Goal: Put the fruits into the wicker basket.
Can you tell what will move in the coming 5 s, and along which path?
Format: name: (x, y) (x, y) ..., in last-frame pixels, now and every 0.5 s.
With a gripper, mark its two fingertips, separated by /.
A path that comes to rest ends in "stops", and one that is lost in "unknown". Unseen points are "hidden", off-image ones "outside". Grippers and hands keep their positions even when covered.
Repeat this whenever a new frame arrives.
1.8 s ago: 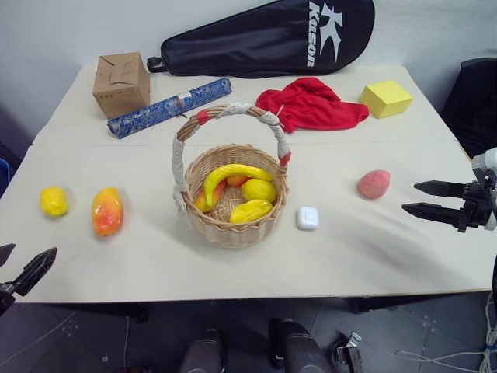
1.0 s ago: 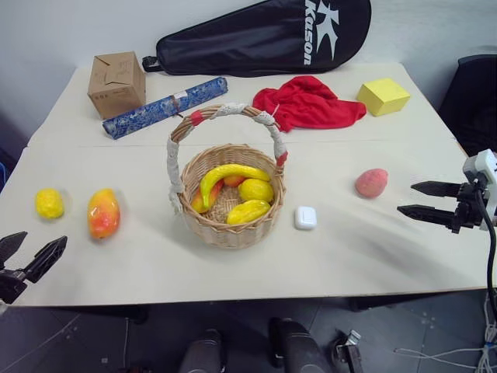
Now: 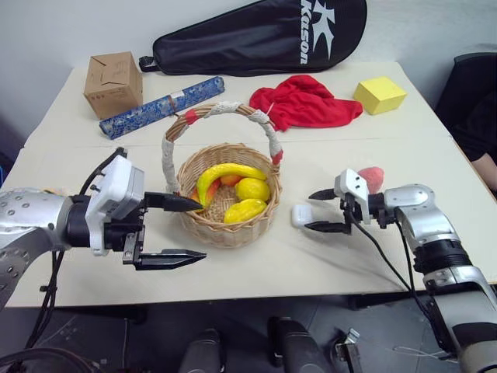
white earbud case: (302, 215) (299, 209) (376, 222) (421, 230) (427, 237) (431, 238) (430, 236) (431, 235) (430, 233) (425, 230) (425, 230)
yellow starfruit: (46, 204) hidden hidden (44, 205) (54, 197) (49, 198) (45, 202) (81, 215) (180, 193) (226, 188) (223, 198)
left gripper: (203, 207)/(207, 255) (212, 195)/(215, 242) (221, 185)/(225, 230) (169, 176)/(188, 207) (68, 187)/(88, 195) (41, 197)/(61, 198) (39, 203)/(64, 204) (72, 212)/(99, 228) (173, 182)/(196, 206) (174, 180)/(195, 198) (130, 197)/(154, 208)
right gripper: (308, 197)/(304, 225) (301, 199)/(294, 221) (373, 211)/(359, 224) (384, 184)/(372, 207) (314, 143)/(315, 189) (294, 125)/(304, 183) (306, 119)/(315, 180) (330, 123)/(333, 176) (345, 128)/(342, 176) (339, 130)/(336, 180) (327, 134)/(330, 188)

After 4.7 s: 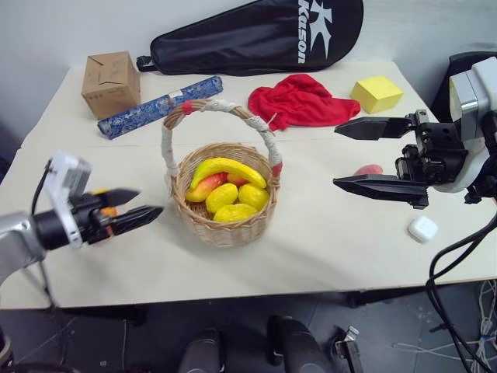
white earbud case: (422, 228) (426, 232) (429, 235) (435, 239) (433, 235) (432, 234) (431, 234) hidden (425, 229) hidden (432, 230)
red-yellow mango: (99, 214) (103, 211) (108, 207) (164, 191) (230, 167) (246, 196) (248, 202) (245, 202) (243, 202) (246, 201) (254, 199)
pink peach: (367, 179) (370, 181) (373, 183) (378, 186) (377, 182) (376, 182) (376, 181) (371, 181) (340, 184) (246, 181) (215, 174)
wicker basket: (224, 184) (227, 184) (230, 184) (237, 183) (236, 178) (232, 180) stops
left gripper: (141, 193)/(163, 208) (123, 200)/(147, 209) (105, 208)/(131, 209) (156, 188)/(179, 207) (221, 164)/(240, 186) (227, 152)/(239, 189) (239, 120)/(244, 169) (239, 109)/(243, 158) (228, 111)/(230, 159) (199, 115)/(201, 161) (197, 113)/(200, 159)
right gripper: (335, 129)/(333, 181) (323, 138)/(328, 192) (311, 147)/(323, 204) (313, 148)/(322, 200) (323, 150)/(326, 202) (355, 152)/(343, 186) (385, 157)/(359, 167) (374, 169)/(350, 178) (344, 171)/(317, 188) (252, 164)/(226, 188) (233, 159)/(212, 183)

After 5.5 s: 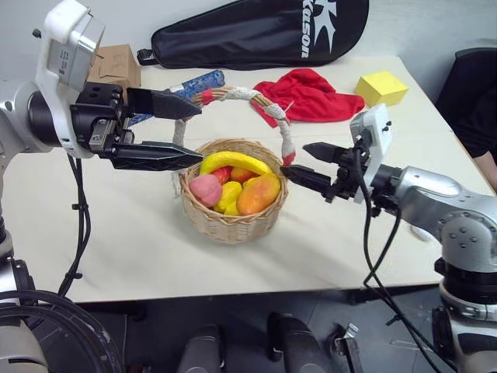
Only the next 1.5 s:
red-yellow mango: (259, 194) (259, 197) (329, 171) (387, 153)
pink peach: (206, 190) (207, 194) (288, 169) (353, 151)
wicker basket: (233, 179) (235, 182) (321, 161) (388, 148)
left gripper: (202, 111)/(203, 158) (203, 111)/(204, 159) (210, 103)/(212, 150) (217, 100)/(219, 147)
right gripper: (303, 147)/(280, 168) (280, 150)/(264, 162) (368, 144)/(357, 151) (436, 142)/(427, 148)

